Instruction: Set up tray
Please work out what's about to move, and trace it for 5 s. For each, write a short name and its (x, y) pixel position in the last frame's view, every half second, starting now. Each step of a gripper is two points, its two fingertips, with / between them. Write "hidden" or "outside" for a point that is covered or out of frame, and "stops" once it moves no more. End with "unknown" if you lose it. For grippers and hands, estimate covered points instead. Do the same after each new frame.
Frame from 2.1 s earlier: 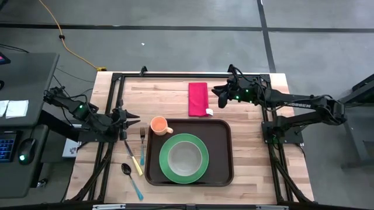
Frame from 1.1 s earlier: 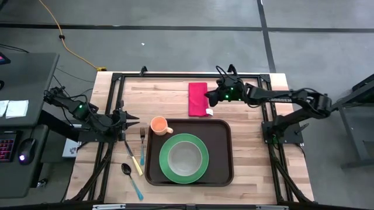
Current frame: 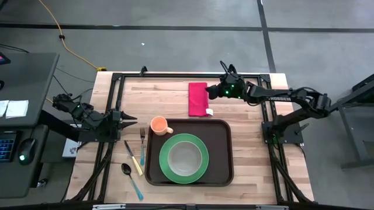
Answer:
robot's right gripper: (205, 89)/(207, 89) (207, 95)/(210, 94) (205, 100)/(207, 99) (201, 98)/(204, 97) (203, 96)/(206, 95) (205, 98)/(208, 97) (203, 99)/(206, 98) (204, 98)/(207, 98) (205, 97)/(208, 96) (205, 99)/(208, 98) (205, 99)/(207, 99)

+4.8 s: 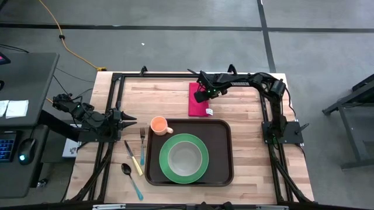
pink folded napkin: (199, 99) (199, 99) (199, 99) (199, 99) (200, 99) (201, 99) (202, 100) (202, 101) (203, 101) (206, 100) (207, 102)
robot's right gripper: (205, 99)/(208, 98) (205, 99)/(206, 99) (206, 99)/(206, 99) (207, 99)/(207, 99) (208, 99)/(208, 99) (210, 99)/(210, 99) (207, 97)/(207, 97) (206, 97)/(206, 97) (206, 95)/(206, 95) stops

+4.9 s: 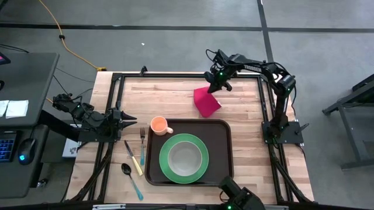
pink folded napkin: (207, 101) (209, 103) (211, 104) (211, 107) (211, 109) (214, 111) (216, 114) (219, 118) (222, 122) (222, 124) (223, 128)
robot's right gripper: (208, 93)/(208, 93) (208, 96)/(208, 96) (211, 95)/(211, 95) (213, 98)/(213, 98) (213, 102)/(213, 102) (215, 104)/(215, 104) (217, 110)/(217, 110) (220, 111)/(220, 111) (223, 117)/(223, 117) (223, 119)/(223, 119) (224, 123)/(224, 123)

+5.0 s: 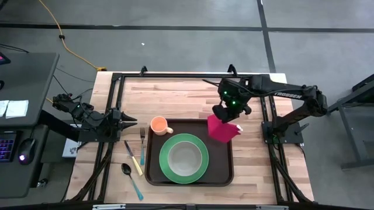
pink folded napkin: (223, 128) (219, 134) (220, 140) (219, 144) (220, 144) (218, 148) (217, 149) (220, 151) (222, 154) (224, 156) (225, 157)
robot's right gripper: (224, 123)/(224, 123) (221, 128)/(221, 128) (220, 135)/(220, 135) (220, 139)/(220, 139) (222, 139)/(222, 139) (219, 143)/(219, 143) (218, 144)/(218, 144) (222, 145)/(222, 145) (224, 148)/(224, 148) (228, 151)/(228, 151) (228, 151)/(228, 151)

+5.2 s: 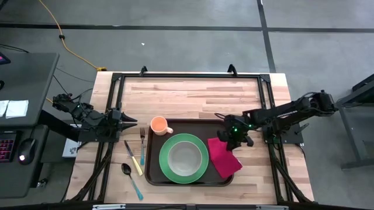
pink folded napkin: (224, 157) (222, 155) (220, 152) (220, 151) (214, 151) stops
robot's right gripper: (226, 150)/(226, 150) (226, 148)/(226, 148) (225, 146)/(225, 146) (225, 146)/(225, 146) (221, 149)/(221, 149) (221, 149)/(221, 149) (219, 148)/(221, 149) (220, 150)/(223, 152) (219, 149)/(223, 151) (217, 142)/(220, 144) (216, 133)/(218, 134)

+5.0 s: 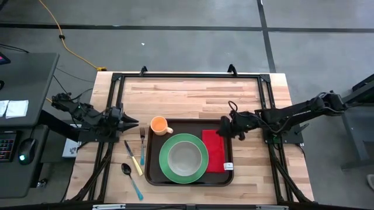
robot's left gripper: (138, 121)/(138, 125) (141, 125)/(141, 128) (141, 124)/(141, 128) (141, 123)/(141, 127) (141, 123)/(141, 127) (141, 123)/(141, 127) (141, 126)/(140, 130) (138, 134)/(138, 137) (138, 134)/(138, 137) (137, 134)/(137, 136) (130, 129)/(132, 132)
robot's right gripper: (216, 133)/(218, 134) (216, 125)/(219, 125) (227, 116)/(229, 115) (233, 114)/(235, 113) (229, 118)/(230, 117) stops

